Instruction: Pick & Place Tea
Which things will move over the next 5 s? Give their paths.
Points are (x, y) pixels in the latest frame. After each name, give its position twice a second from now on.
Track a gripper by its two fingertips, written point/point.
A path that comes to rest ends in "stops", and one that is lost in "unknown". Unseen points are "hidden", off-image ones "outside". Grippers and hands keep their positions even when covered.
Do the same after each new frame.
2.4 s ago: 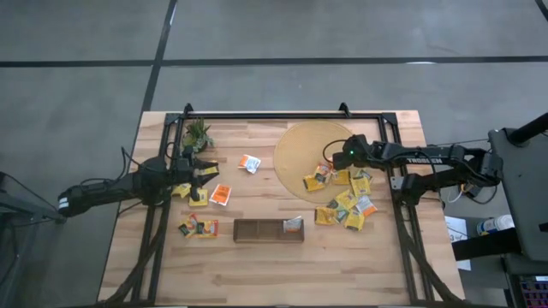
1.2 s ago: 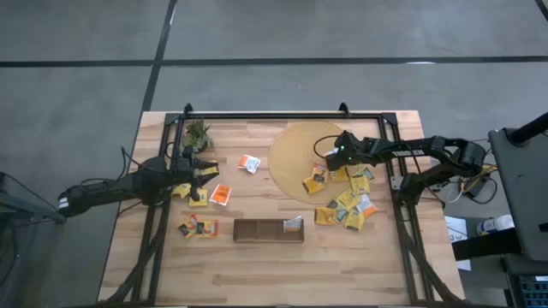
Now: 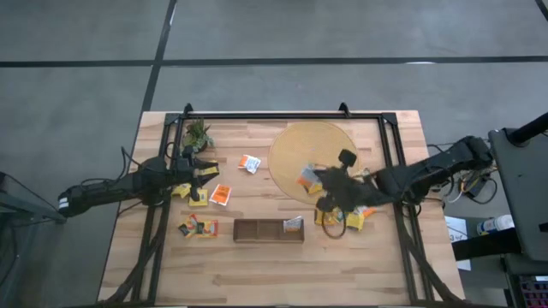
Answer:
orange and white tea packet: (307, 176) (301, 198) (294, 221) (293, 226) stops
robot's right gripper: (314, 172)/(314, 172) (306, 203)/(306, 203) (300, 216)/(300, 216) (297, 220)/(297, 220) (297, 223)/(297, 223) (295, 227)/(295, 221) (300, 220)/(302, 211) (330, 198)/(337, 190) (360, 189)/(369, 186) (361, 201)/(370, 200) (363, 209)/(371, 209)

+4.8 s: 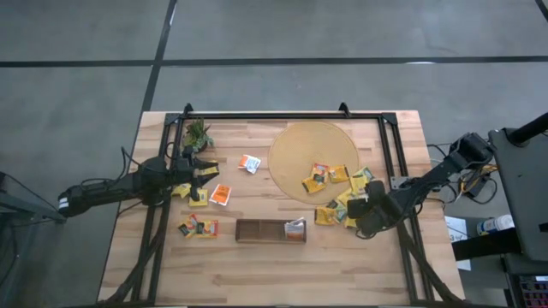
orange and white tea packet: hidden hidden (364, 202) (355, 191) (336, 197) (308, 213) (291, 222) (279, 227) (275, 223) (273, 219) (275, 216)
robot's right gripper: (361, 205)/(370, 204) (364, 210)/(372, 209) (370, 209)/(371, 209) (359, 196)/(360, 196) (341, 201)/(341, 201) (311, 221)/(312, 221) (286, 232)/(287, 232) (280, 226)/(281, 226) (277, 226)/(277, 226) (277, 220)/(277, 220) (279, 220)/(279, 219)

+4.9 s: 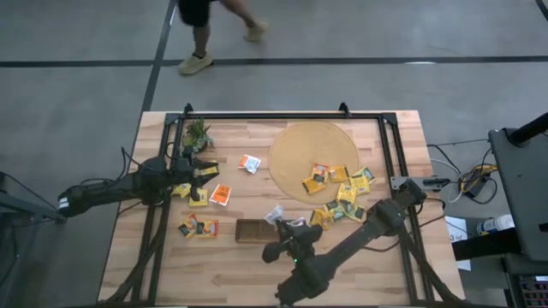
orange and white tea packet: (275, 215) (277, 220) (281, 219) (283, 224) (281, 230) (281, 232) (278, 221) (274, 207) (287, 166) (307, 128) (319, 139)
robot's right gripper: (279, 219)/(279, 219) (281, 225)/(281, 225) (287, 224)/(287, 224) (287, 229)/(287, 229) (286, 235)/(287, 235) (285, 237)/(286, 237) (282, 237)/(282, 237) (276, 219)/(277, 219) (281, 185)/(282, 184) (322, 111)/(322, 111) (315, 165)/(316, 165)

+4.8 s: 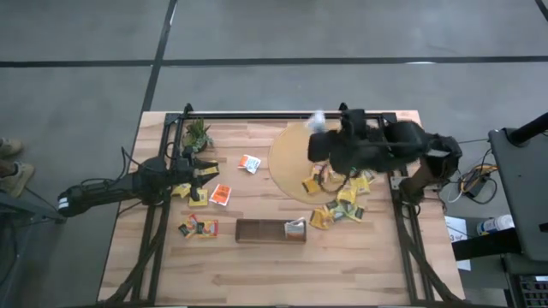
orange and white tea packet: (316, 122) (324, 163) (346, 222) hidden (279, 227) (289, 241) (266, 215) (278, 173) (291, 156) (292, 156) (293, 147)
robot's right gripper: (319, 137)/(319, 137) (325, 176)/(326, 176) (349, 225)/(349, 225) (309, 239)/(309, 239) (289, 233)/(289, 233) (280, 244)/(281, 244) (270, 213)/(270, 213) (288, 170)/(288, 169) (304, 154)/(305, 154) (298, 161)/(298, 161) (304, 146)/(304, 146)

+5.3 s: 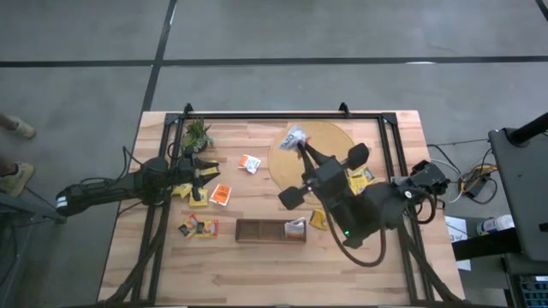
orange and white tea packet: (293, 138) (271, 208) (258, 232) (246, 245) (247, 247) (274, 234) (286, 232) (282, 237) (279, 236) (273, 227) (269, 221)
robot's right gripper: (302, 141)/(303, 141) (279, 203)/(279, 202) (263, 243)/(263, 243) (261, 238)/(261, 238) (243, 257)/(243, 256) (278, 228)/(278, 227) (293, 237)/(293, 236) (286, 241)/(286, 241) (283, 241)/(283, 241) (279, 231)/(279, 231) (274, 221)/(274, 221)

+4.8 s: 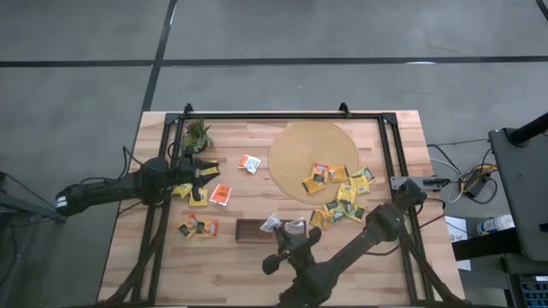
orange and white tea packet: (271, 223) (265, 218) (260, 215) (260, 215) (259, 220) (283, 229) (291, 230) stops
robot's right gripper: (276, 225)/(276, 225) (270, 218)/(270, 218) (267, 215)/(268, 214) (267, 214)/(268, 214) (263, 219)/(263, 219) (288, 232)/(288, 232) (295, 233)/(296, 232) (294, 230)/(299, 228) (291, 229)/(302, 225) (298, 236)/(301, 235) (295, 231)/(295, 231)

